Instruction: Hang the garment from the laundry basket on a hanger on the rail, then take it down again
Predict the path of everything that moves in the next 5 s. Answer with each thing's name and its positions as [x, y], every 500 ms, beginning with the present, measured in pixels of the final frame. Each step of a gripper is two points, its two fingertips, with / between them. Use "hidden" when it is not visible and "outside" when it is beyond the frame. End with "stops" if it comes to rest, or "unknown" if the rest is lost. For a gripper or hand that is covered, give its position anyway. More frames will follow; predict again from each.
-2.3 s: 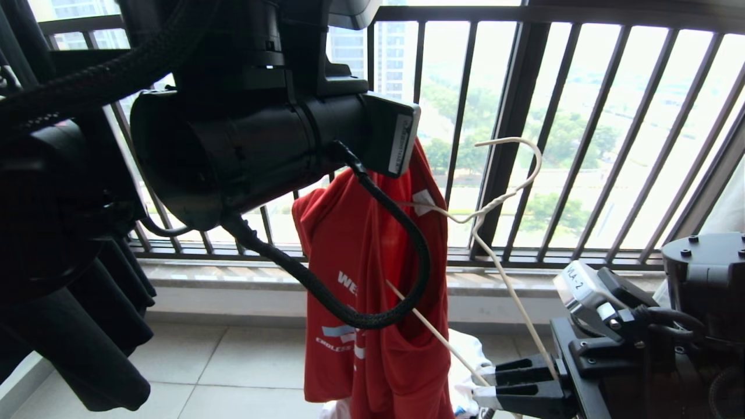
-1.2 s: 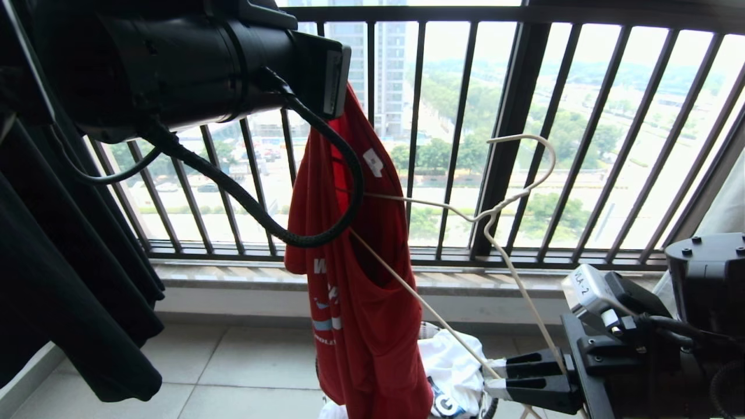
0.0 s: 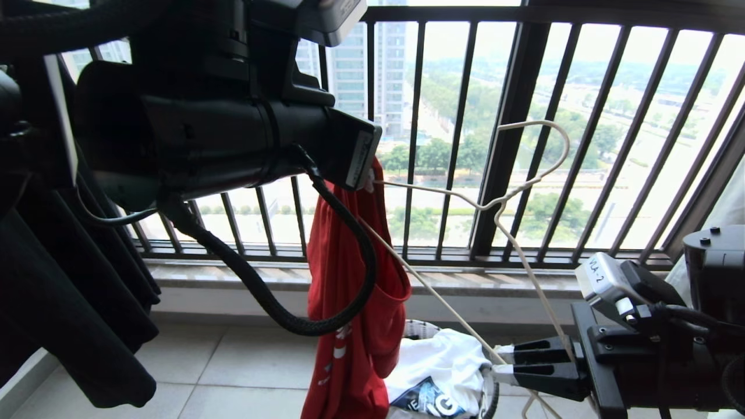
red T-shirt: [359, 291] [365, 282] [360, 275] [359, 274] [384, 275] [406, 281] [428, 296] [440, 298] [448, 297] stops
white wire hanger: [477, 262] [485, 261] [485, 265] [489, 265] [495, 254] [496, 247] [492, 247] [493, 244] [495, 242] stops
robot's left gripper: [361, 127]/[365, 129] [371, 99]/[374, 100] [367, 90]/[370, 91] [390, 94]/[393, 96] [431, 109]/[436, 110] [476, 117]/[481, 119] [521, 145]/[527, 147] [553, 169]/[559, 172] [562, 159]/[569, 162] [574, 163]/[580, 165] [544, 157]/[611, 179]
robot's right gripper: [495, 365]/[495, 355] [498, 373]/[498, 362] [500, 387]/[499, 374] [502, 389]/[501, 376] [504, 367]/[504, 356] [505, 358]/[505, 347] [501, 358]/[501, 348] [499, 351]/[499, 341] [500, 352]/[500, 341] stops

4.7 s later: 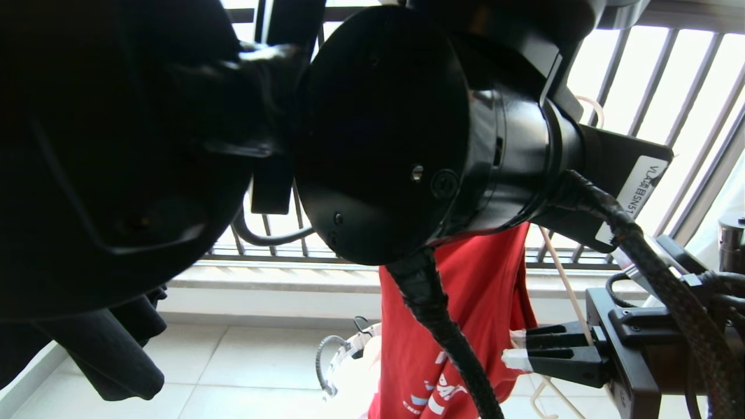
red T-shirt: [452, 297] [444, 291] [436, 285] [435, 280] [426, 264] [399, 275] [362, 285] [347, 288] [343, 291] [329, 291] [316, 292]
white wire hanger: [501, 242] [502, 241] [503, 240] [503, 238] [497, 210] [461, 215] [417, 221] [401, 222] [399, 225] [390, 223] [381, 220]
robot's left gripper: [574, 165]/[581, 167] [525, 165]/[611, 196] [454, 172]/[562, 225] [354, 169]/[405, 191] [280, 169]/[283, 170] [251, 139]/[253, 140] [288, 144]/[289, 145] [308, 156]/[314, 173] [303, 158]/[307, 203] [335, 158]/[342, 211] [352, 174]/[363, 230]
robot's right gripper: [505, 351]/[504, 341] [505, 350]/[505, 340] [505, 350]/[505, 339] [507, 348]/[507, 338] [506, 323]/[506, 313] [489, 322]/[488, 311] [468, 313]/[465, 302] [457, 322]/[454, 310] [467, 329]/[464, 316] [460, 333]/[456, 319] [451, 325]/[447, 311]

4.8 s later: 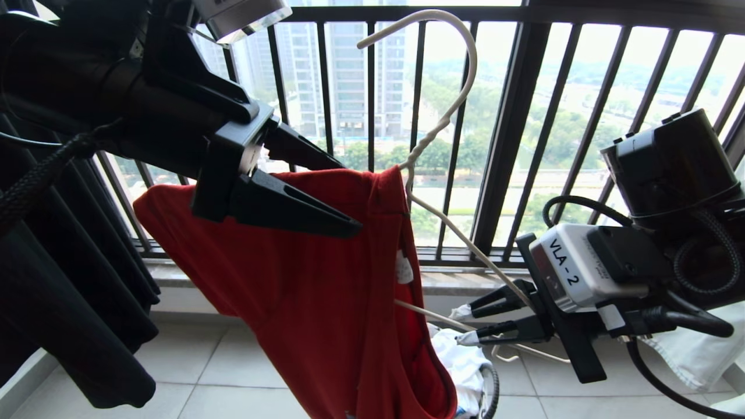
red T-shirt: [320, 291] [310, 293] [301, 296] [295, 297] [292, 297] [289, 297] [296, 279] [285, 280] [264, 281] [258, 277] [251, 273]
white wire hanger: [384, 221] [375, 218] [367, 215] [359, 215] [352, 217] [345, 219] [342, 191] [330, 194] [307, 196] [304, 190] [300, 183]
robot's left gripper: [349, 169]/[359, 225] [355, 177]/[365, 234] [358, 196]/[361, 209] [359, 200]/[360, 204] [357, 199]/[358, 203] [350, 198]/[351, 202] [351, 165]/[353, 167] [348, 177]/[350, 178] [320, 176]/[322, 177] [321, 169]/[323, 169] [321, 167]/[323, 167]
robot's right gripper: [456, 334]/[453, 319] [451, 322]/[448, 308] [450, 307]/[447, 292] [454, 295]/[452, 281] [462, 304]/[455, 245] [498, 273]/[497, 206] [541, 232]/[549, 211] [509, 268]/[509, 268] [454, 301]/[455, 300] [424, 283]/[440, 292] [391, 284]/[422, 308]

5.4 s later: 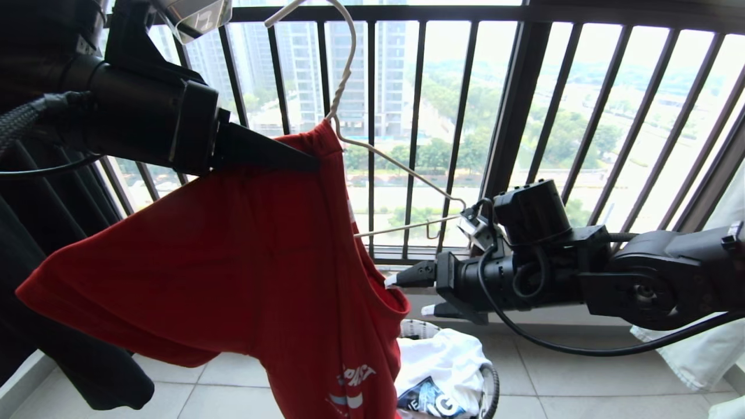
red T-shirt: [244, 270] [243, 262] [244, 262] [257, 267] [272, 272] [303, 271] [345, 276] [389, 276] [416, 264] [424, 259] [431, 255]
white wire hanger: [296, 177] [290, 167] [287, 166] [287, 170] [298, 177] [313, 187] [343, 200] [375, 205] [391, 195] [404, 194] [416, 193]
robot's left gripper: [315, 161]/[317, 161] [308, 148]/[310, 148] [306, 147]/[308, 146] [306, 150]/[308, 150] [316, 158]/[318, 158] [326, 164]/[328, 164] [348, 177]/[350, 177] [381, 195]/[384, 195] [397, 186]/[399, 186] [402, 172]/[404, 172] [417, 183]/[419, 184]
robot's right gripper: [387, 285]/[424, 311] [382, 298]/[421, 321] [402, 305]/[408, 308] [433, 267]/[434, 268] [460, 235]/[461, 235] [481, 216]/[481, 216] [503, 190]/[503, 190] [514, 153]/[514, 154] [504, 112]/[505, 113] [460, 109]/[461, 110] [483, 101]/[485, 101]

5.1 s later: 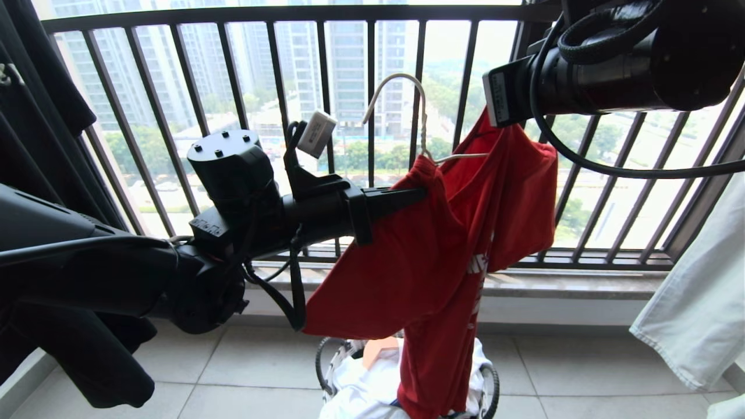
red T-shirt: [433, 254] [447, 256] [445, 253] [442, 250] [442, 247] [440, 239] [438, 224] [442, 214] [448, 232] [455, 255] [448, 257]
white wire hanger: [419, 193] [430, 191] [432, 180] [433, 169] [430, 154] [426, 147] [423, 137] [422, 129] [426, 144] [427, 162] [419, 160]
robot's left gripper: [422, 187]/[424, 188] [435, 188]/[438, 189] [433, 169]/[436, 171] [431, 154]/[434, 155] [428, 140]/[432, 140] [426, 134]/[430, 135] [417, 116]/[420, 116] [414, 115]/[417, 115] [419, 140]/[422, 140] [412, 169]/[413, 170] [395, 157]/[396, 159]
robot's right gripper: [503, 92]/[505, 92] [507, 81]/[508, 79] [477, 84]/[479, 82] [453, 96]/[454, 95] [442, 96]/[444, 94] [415, 115]/[469, 67] [416, 111]/[499, 40] [507, 100]/[550, 60] [564, 125]/[564, 123] [539, 115]/[554, 71] [494, 166]/[513, 90]

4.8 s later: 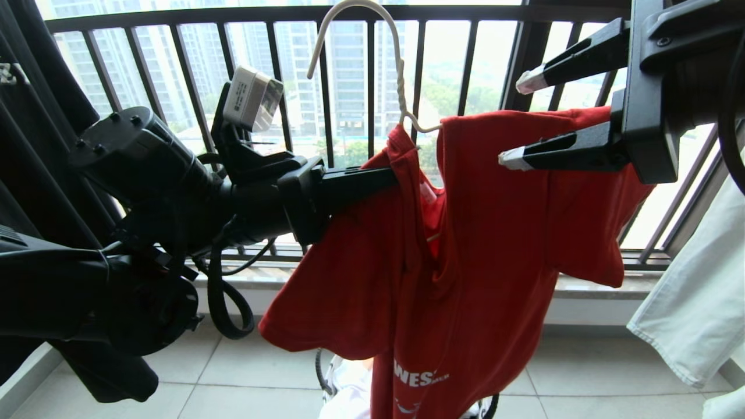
red T-shirt: [454, 262] [441, 252] [456, 282] [461, 299] [466, 298] [466, 294] [468, 291] [475, 293] [483, 291] [487, 290] [492, 289]
white wire hanger: [426, 168] [410, 151] [407, 186] [409, 212] [406, 209] [400, 201] [397, 195] [400, 194] [405, 191] [408, 185] [411, 179]
robot's left gripper: [404, 165]/[405, 167] [387, 154]/[387, 156] [377, 186]/[376, 189] [376, 210]/[375, 214] [375, 209]/[374, 213] [369, 192]/[368, 196] [366, 187]/[364, 191] [366, 175]/[365, 178] [365, 150]/[365, 152] [367, 141]/[367, 143] [366, 136]/[366, 152]
robot's right gripper: [505, 152]/[523, 85] [487, 176]/[504, 88] [530, 233]/[530, 131] [526, 267]/[515, 155] [487, 277]/[478, 161] [443, 257]/[448, 154] [425, 251]/[437, 156] [431, 216]/[436, 183] [435, 197]/[436, 191] stops

